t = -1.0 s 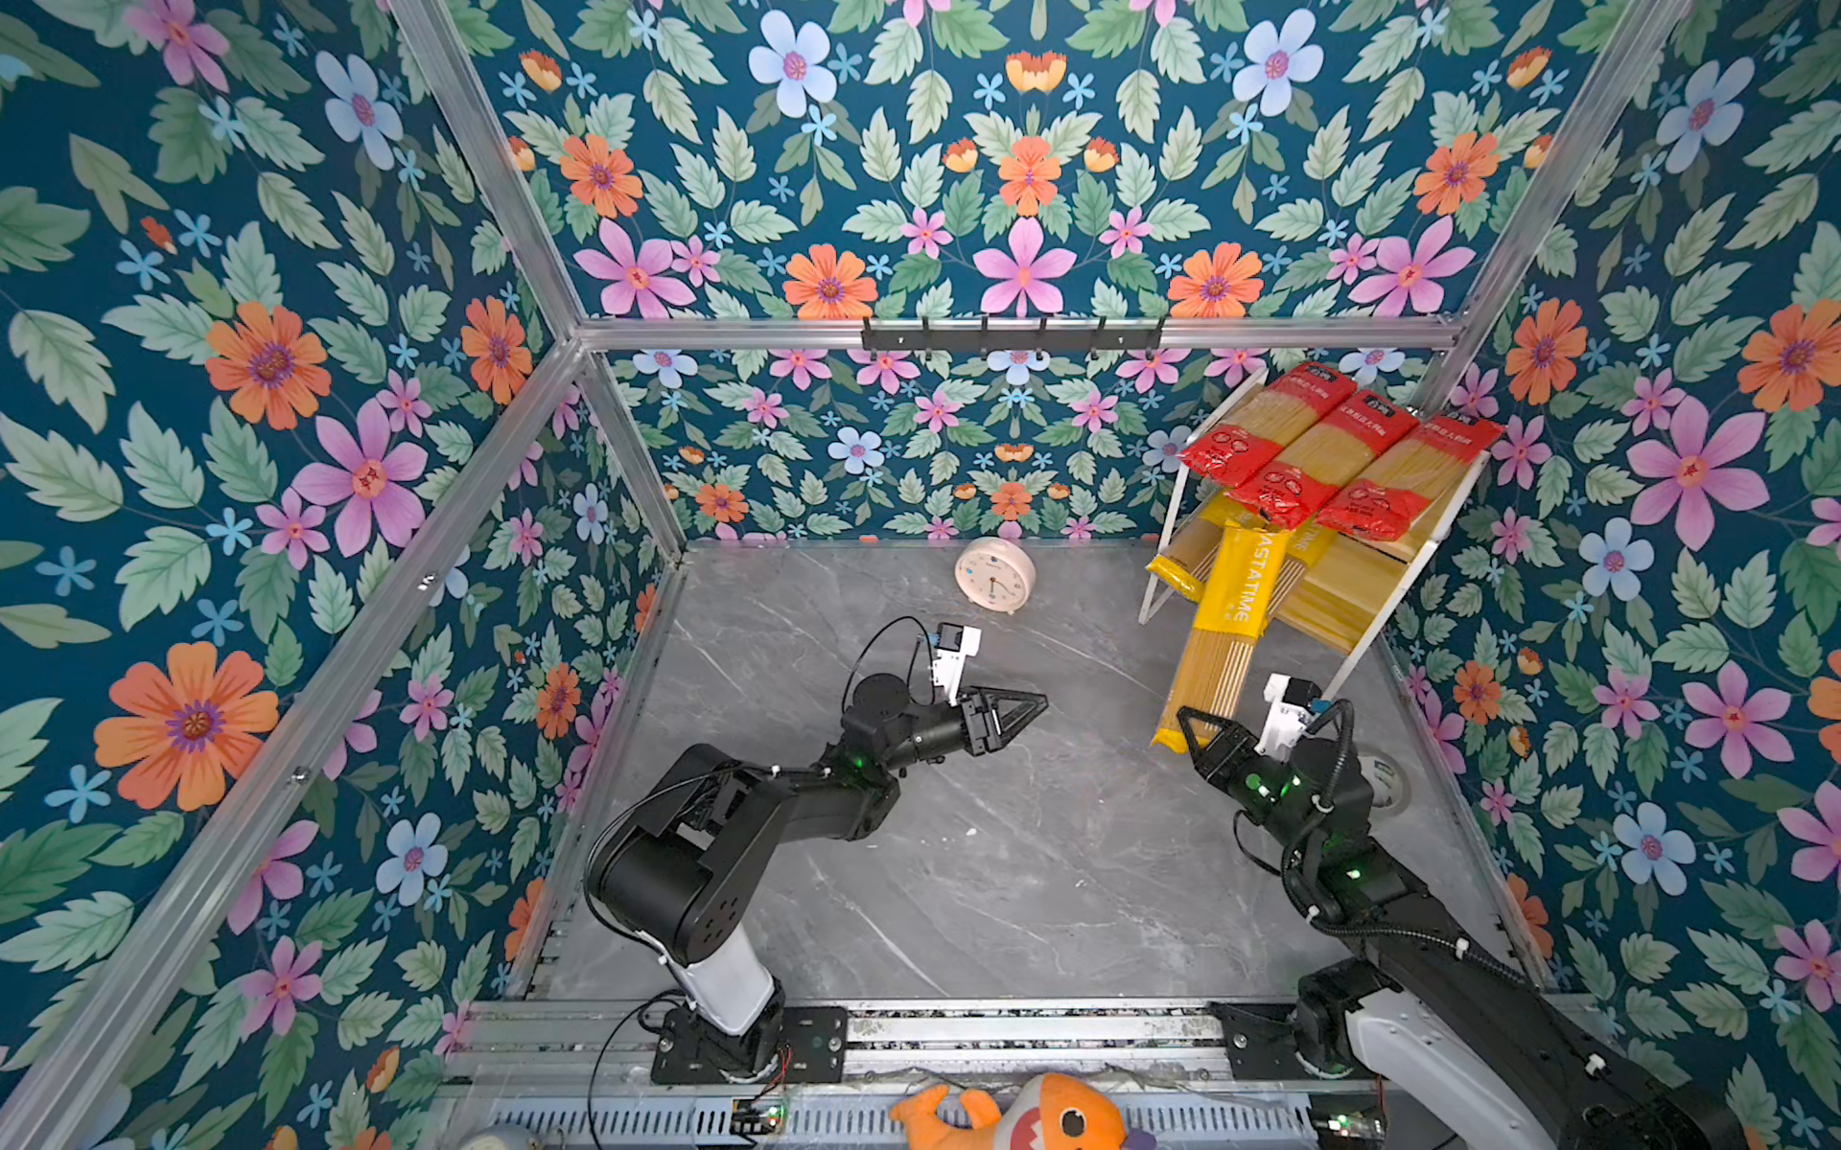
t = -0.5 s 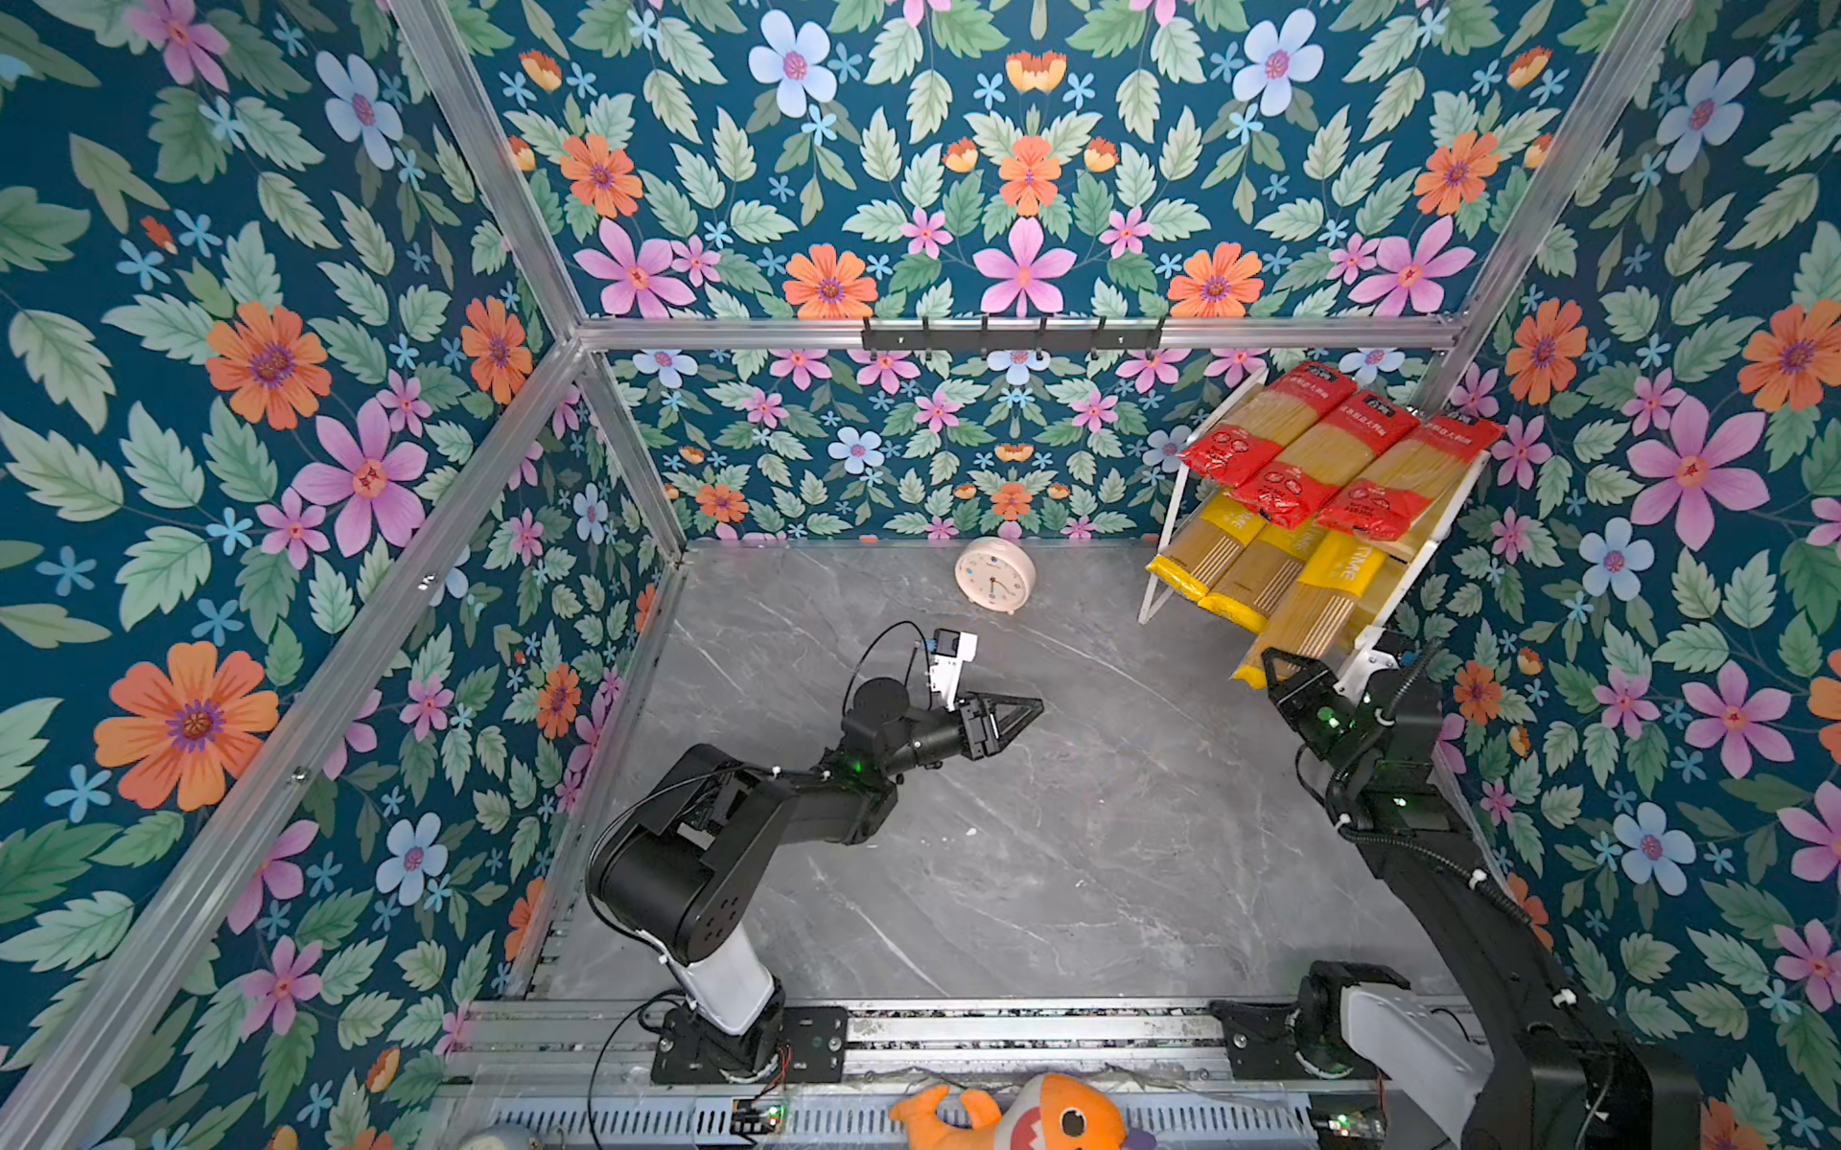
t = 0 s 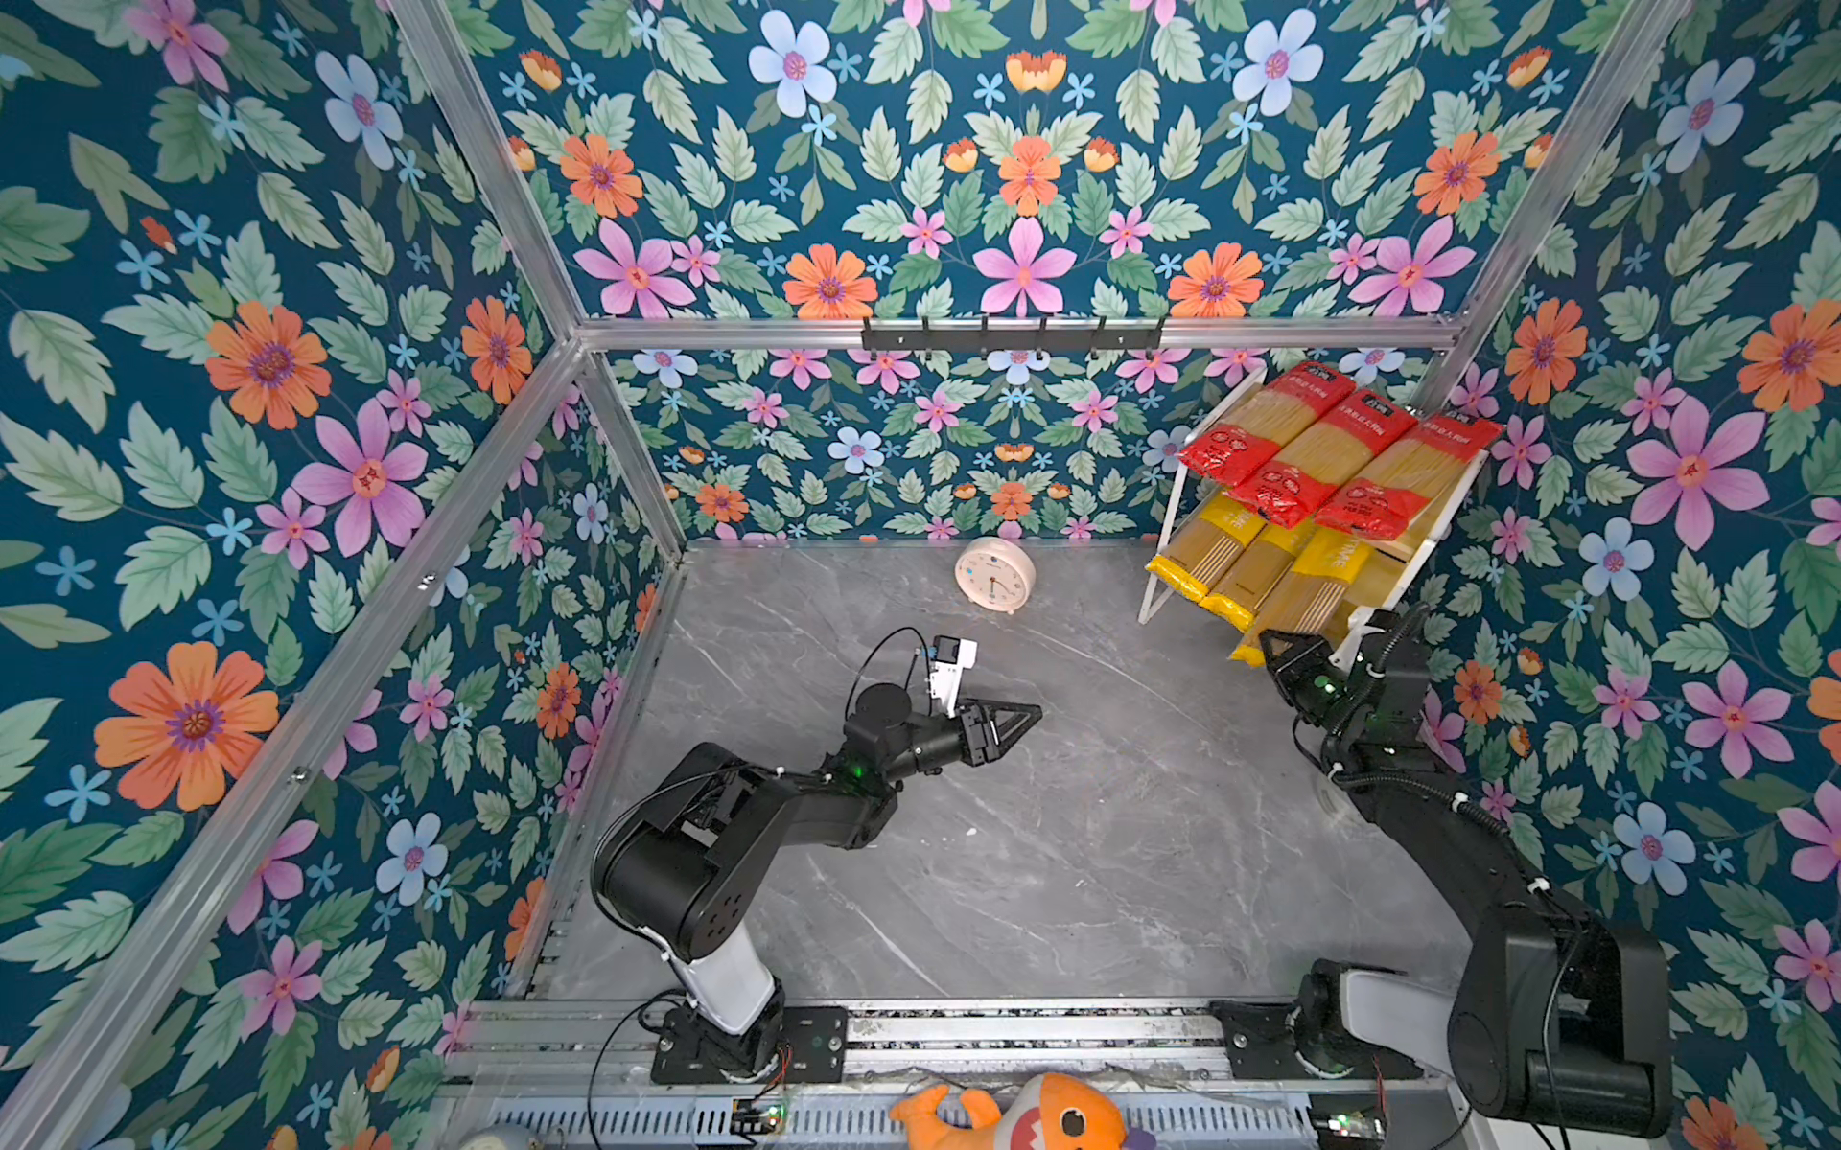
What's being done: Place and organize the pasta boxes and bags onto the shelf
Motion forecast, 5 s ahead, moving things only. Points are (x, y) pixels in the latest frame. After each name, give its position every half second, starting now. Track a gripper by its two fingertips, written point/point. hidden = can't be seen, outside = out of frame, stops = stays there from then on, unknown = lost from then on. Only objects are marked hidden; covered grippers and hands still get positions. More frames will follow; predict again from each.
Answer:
robot's left gripper: (1025, 710)/(1040, 712) (1026, 712)/(1040, 714) (1025, 717)/(1040, 719) (1028, 718)/(1043, 720) (1029, 722)/(1045, 725) (1025, 725)/(1043, 728) (1014, 729)/(1035, 734) (974, 711)/(1021, 731) (780, 712)/(856, 704) (706, 730)/(779, 711) (715, 712)/(787, 698)
robot's right gripper: (1265, 634)/(1270, 642) (1290, 633)/(1297, 649) (1286, 644)/(1298, 671) (1303, 662)/(1308, 671) (1303, 649)/(1311, 668) (1265, 665)/(1276, 687) (1277, 649)/(1289, 667) (1243, 700)/(1265, 715) (1294, 728)/(1336, 745) (1283, 727)/(1336, 751) (1258, 725)/(1325, 747)

